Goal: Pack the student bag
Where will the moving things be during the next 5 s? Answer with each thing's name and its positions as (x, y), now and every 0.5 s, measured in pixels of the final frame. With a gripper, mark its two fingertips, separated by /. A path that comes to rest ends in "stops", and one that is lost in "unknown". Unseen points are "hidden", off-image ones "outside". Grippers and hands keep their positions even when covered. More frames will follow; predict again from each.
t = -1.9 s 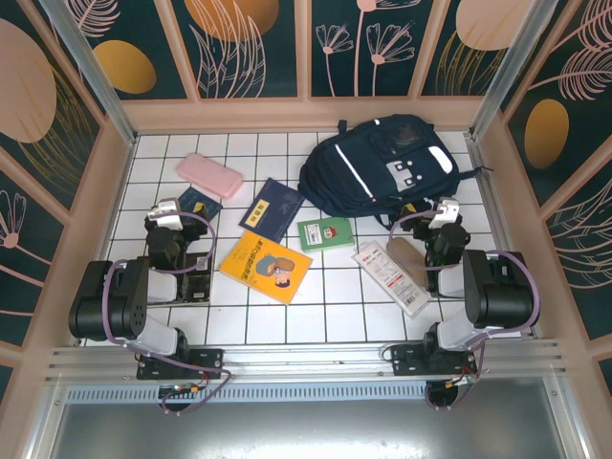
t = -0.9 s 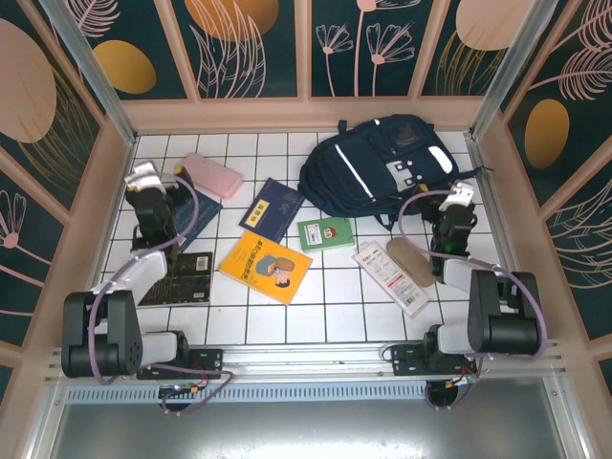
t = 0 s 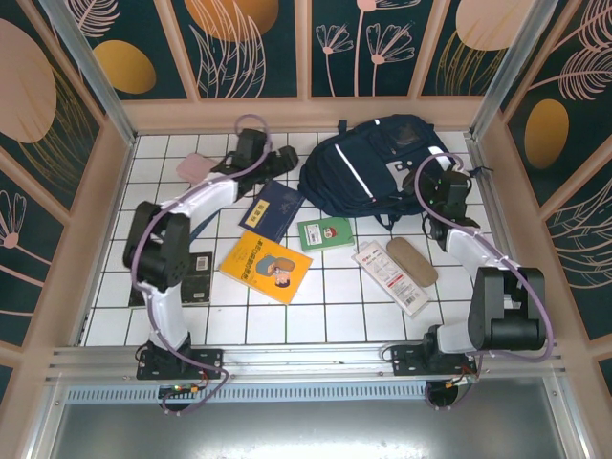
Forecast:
navy backpack: (380, 166) (381, 166) (383, 164) (366, 162) (351, 165) (345, 167) (342, 167) (337, 167) (335, 169) (334, 167) (333, 163)
robot's left gripper: (268, 167)/(291, 157) (312, 177)/(326, 172) (318, 166)/(318, 165) (313, 142)/(314, 142) (293, 166)/(293, 165) (288, 168)/(289, 168) (277, 168)/(278, 167) (270, 165)/(275, 164) (266, 180)/(280, 177) (327, 208)/(336, 209) (336, 208)/(342, 209)
robot's right gripper: (414, 177)/(439, 195) (407, 181)/(434, 198) (400, 184)/(427, 199) (393, 199)/(414, 212) (384, 191)/(401, 201) (390, 202)/(403, 218) (386, 203)/(386, 203) (377, 192)/(378, 192) (371, 202)/(371, 202) (368, 198)/(368, 198) (370, 191)/(370, 191)

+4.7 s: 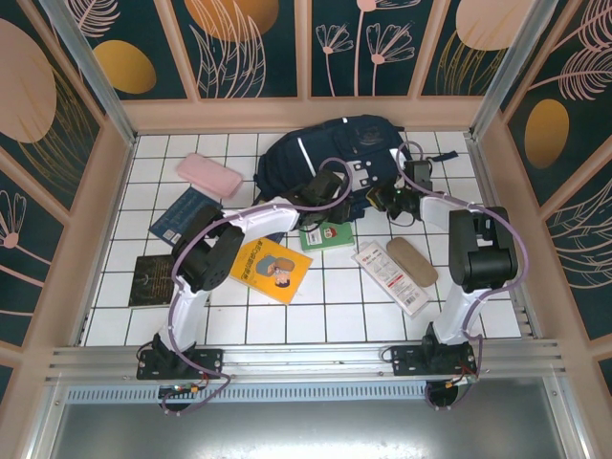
robot's left gripper: (336, 208)/(344, 210) (330, 202)/(335, 203) (307, 215)/(312, 216) (313, 219)/(317, 219) (312, 215)/(315, 216) (326, 205)/(328, 206) (324, 204)/(326, 205) (336, 204)/(339, 205) (341, 205)/(346, 207) (311, 202)/(314, 203) (316, 198)/(321, 199)
robot's right gripper: (368, 196)/(368, 196) (368, 183)/(368, 183) (351, 201)/(351, 201) (349, 205)/(349, 205) (361, 182)/(362, 182) (378, 194)/(378, 194) (375, 201)/(375, 201) (375, 200)/(375, 200) stops

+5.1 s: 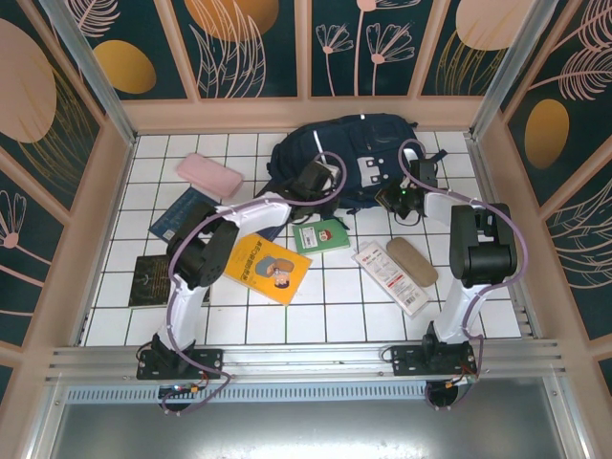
navy backpack: (344, 161) (344, 161) (344, 161) (344, 161) (344, 161) (344, 161) (344, 161) (351, 162) (364, 166) (377, 169) (377, 169)
robot's left gripper: (329, 200)/(333, 201) (345, 211)/(350, 214) (346, 208)/(352, 211) (350, 211)/(350, 211) (349, 214)/(350, 214) (352, 211)/(352, 211) (338, 212)/(339, 212) (301, 206)/(302, 206) (318, 204)/(319, 205) (337, 217)/(338, 217) (330, 215)/(330, 216)
robot's right gripper: (379, 198)/(379, 198) (379, 198)/(379, 198) (379, 198)/(379, 198) (378, 198)/(379, 198) (378, 198)/(378, 198) (378, 198)/(378, 198) (381, 197)/(381, 197) (388, 195)/(388, 196) (387, 187)/(396, 200) (357, 201)/(364, 212) (365, 210)/(365, 210)

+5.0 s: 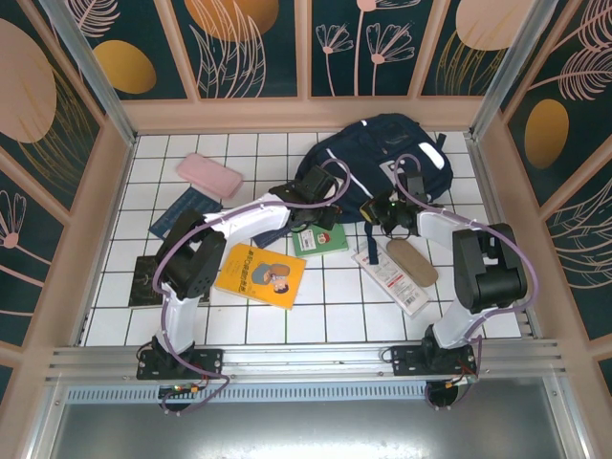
navy backpack: (377, 169) (383, 169) (388, 170) (391, 172) (391, 172) (392, 172) (392, 171) (392, 170) (388, 170) (384, 170) (389, 172)
robot's left gripper: (330, 215)/(331, 216) (301, 194)/(302, 194) (307, 193)/(308, 193) (312, 203)/(313, 203) (314, 204)/(317, 204) (316, 204)/(317, 204) (318, 206)/(319, 207) (317, 208)/(317, 208) (308, 184)/(308, 185) (304, 178)/(305, 178) (327, 192)/(328, 192)
robot's right gripper: (364, 210)/(364, 210) (378, 210)/(378, 210) (392, 209)/(392, 209) (387, 195)/(395, 205) (380, 203)/(387, 212) (365, 204)/(375, 215) (341, 210)/(352, 225) (349, 220)/(349, 220) (365, 226)/(366, 226) (372, 222)/(373, 223) (398, 219)/(401, 223)

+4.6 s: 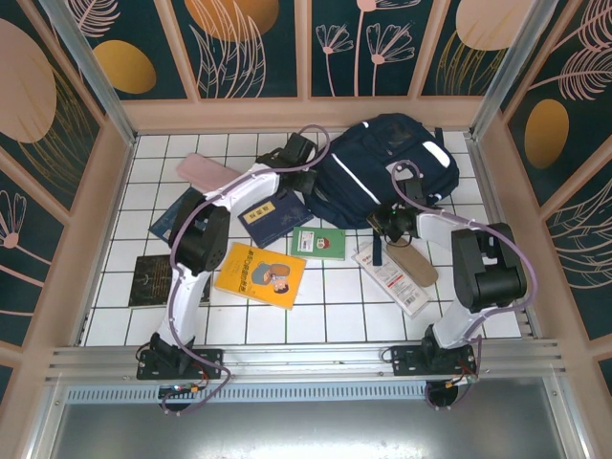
navy backpack: (383, 170) (391, 172) (396, 174) (394, 173) (393, 172) (393, 172) (394, 172) (395, 172) (399, 172) stops
robot's left gripper: (304, 181)/(304, 181) (337, 202)/(337, 202) (328, 199)/(331, 200) (310, 181)/(323, 184) (312, 193)/(323, 196) (313, 192)/(323, 195) (320, 195)/(320, 195) (317, 194)/(317, 194) (321, 180)/(321, 180) (329, 166)/(329, 166) (326, 162)/(332, 161)
robot's right gripper: (372, 220)/(373, 222) (403, 217)/(408, 223) (374, 204)/(386, 219) (351, 208)/(362, 233) (349, 203)/(353, 227) (351, 214)/(353, 227) (351, 215)/(353, 226) (356, 219)/(356, 219) (380, 224)/(380, 224) (389, 225)/(389, 225) (389, 227)/(390, 227)

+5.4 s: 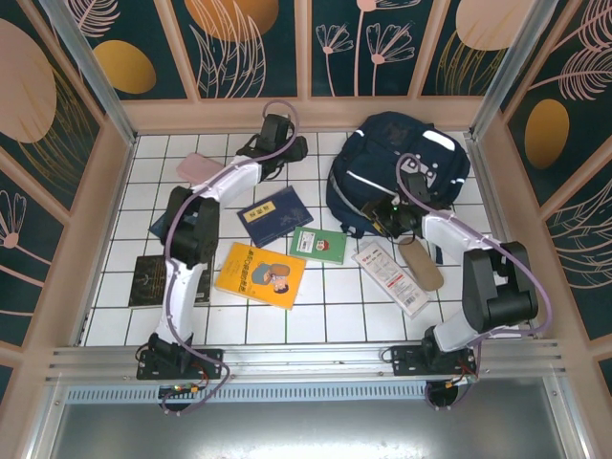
navy backpack: (398, 173) (397, 175) (394, 175) (384, 173) stops
navy book with yellow label: (275, 217) (275, 217) (275, 216) (268, 211) (267, 211) (266, 209) (264, 206) (263, 208) stops
green notebook: (318, 245) (318, 245) (316, 244) (304, 240) stops
robot's left gripper: (285, 148)/(300, 146) (280, 183)/(296, 179) (268, 196)/(287, 192) (243, 196)/(263, 192) (223, 203)/(239, 198) (231, 210)/(244, 205) (234, 227)/(244, 221) (230, 208)/(242, 203) (235, 217)/(243, 214) (236, 221)/(244, 216) (235, 224)/(244, 220)
robot's right gripper: (366, 213)/(373, 221) (361, 188)/(374, 192) (361, 215)/(372, 217) (335, 204)/(349, 207) (286, 212)/(302, 215) (278, 212)/(293, 218) (274, 194)/(287, 201) (277, 202)/(291, 208) (272, 204)/(286, 211) (277, 199)/(292, 206) (275, 204)/(289, 210)

